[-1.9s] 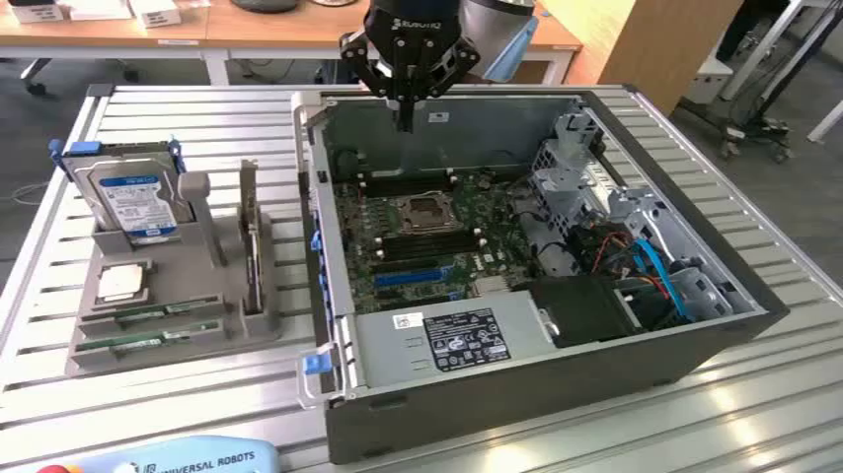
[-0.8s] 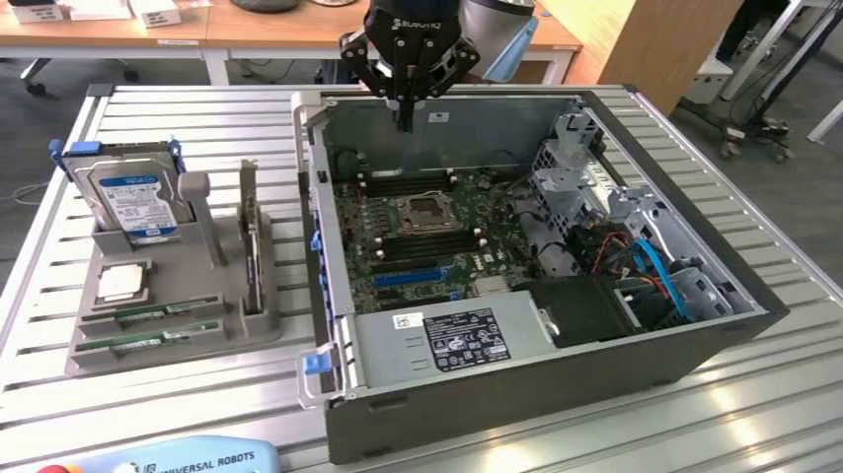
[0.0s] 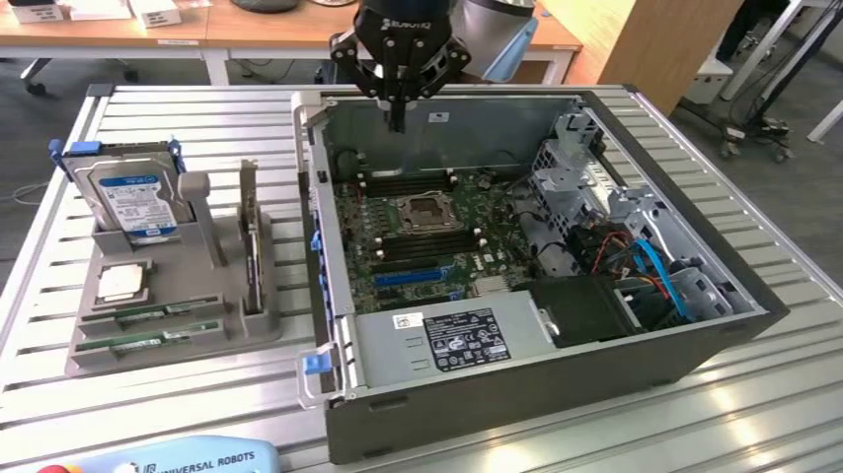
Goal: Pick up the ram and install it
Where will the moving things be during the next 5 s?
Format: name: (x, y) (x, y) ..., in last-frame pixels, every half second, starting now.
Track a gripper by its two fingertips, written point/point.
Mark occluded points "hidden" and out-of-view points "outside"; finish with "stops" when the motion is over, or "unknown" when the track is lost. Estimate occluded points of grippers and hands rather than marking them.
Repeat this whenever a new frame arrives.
gripper: (394, 127)/(394, 127) (379, 129)/(379, 129) (365, 130)/(365, 130) (357, 131)/(356, 131) (348, 132)/(348, 132) (341, 133)/(341, 133) (332, 134)/(332, 134) (325, 135)/(325, 135) (314, 135)/(313, 135) (302, 136)/(302, 136) (292, 137)/(291, 137)

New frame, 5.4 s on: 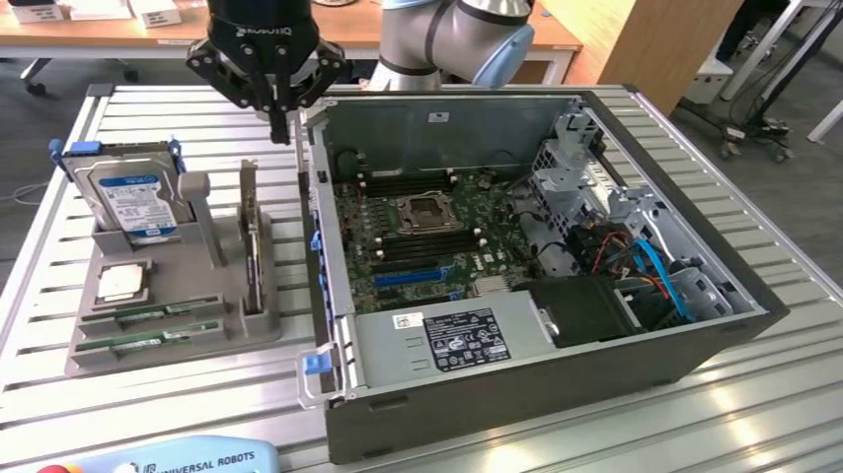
gripper: (282, 138)/(282, 138) (267, 139)/(267, 139) (249, 139)/(249, 139) (234, 141)/(233, 141) (221, 142)/(221, 142) (210, 143)/(210, 143) (197, 144)/(196, 144) (181, 146)/(181, 146) (165, 147)/(165, 147) (149, 148)/(148, 148) (142, 148)/(142, 148)

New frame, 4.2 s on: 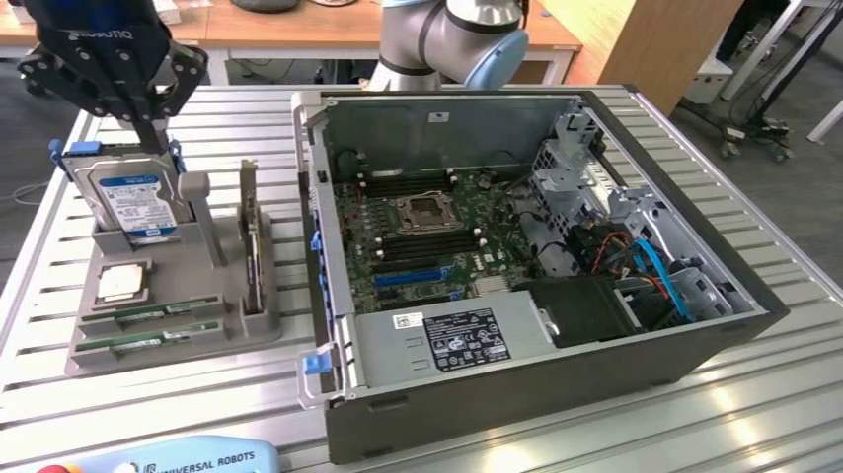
gripper: (158, 147)/(158, 147) (143, 148)/(143, 148) (142, 148)/(142, 148) (141, 151)/(141, 151) (140, 155)/(139, 155) (138, 160)/(138, 160) (137, 165)/(136, 165) (135, 170)/(135, 170) stops

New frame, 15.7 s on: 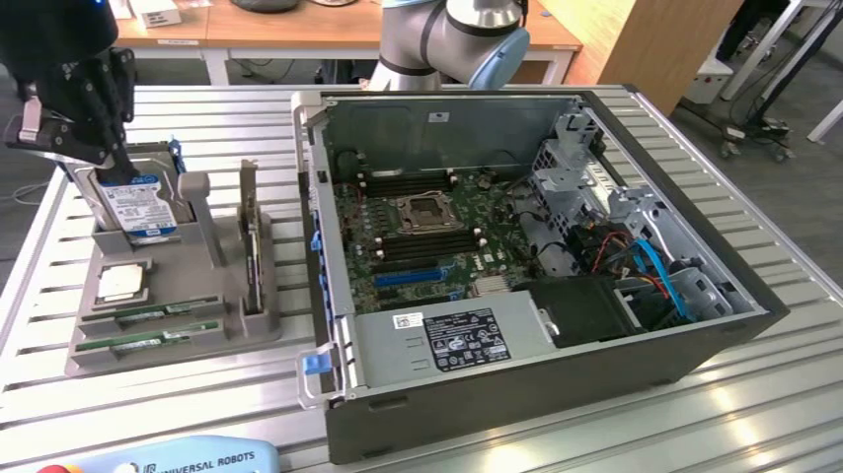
gripper: (120, 179)/(119, 179) (119, 179)/(119, 179) (119, 179)/(119, 179) (119, 180)/(119, 180) (118, 180)/(118, 180) (118, 180)/(118, 180) (118, 180)/(118, 180) (120, 175)/(117, 185) (122, 170)/(114, 190) (121, 172)/(114, 193) (120, 177)/(112, 198)

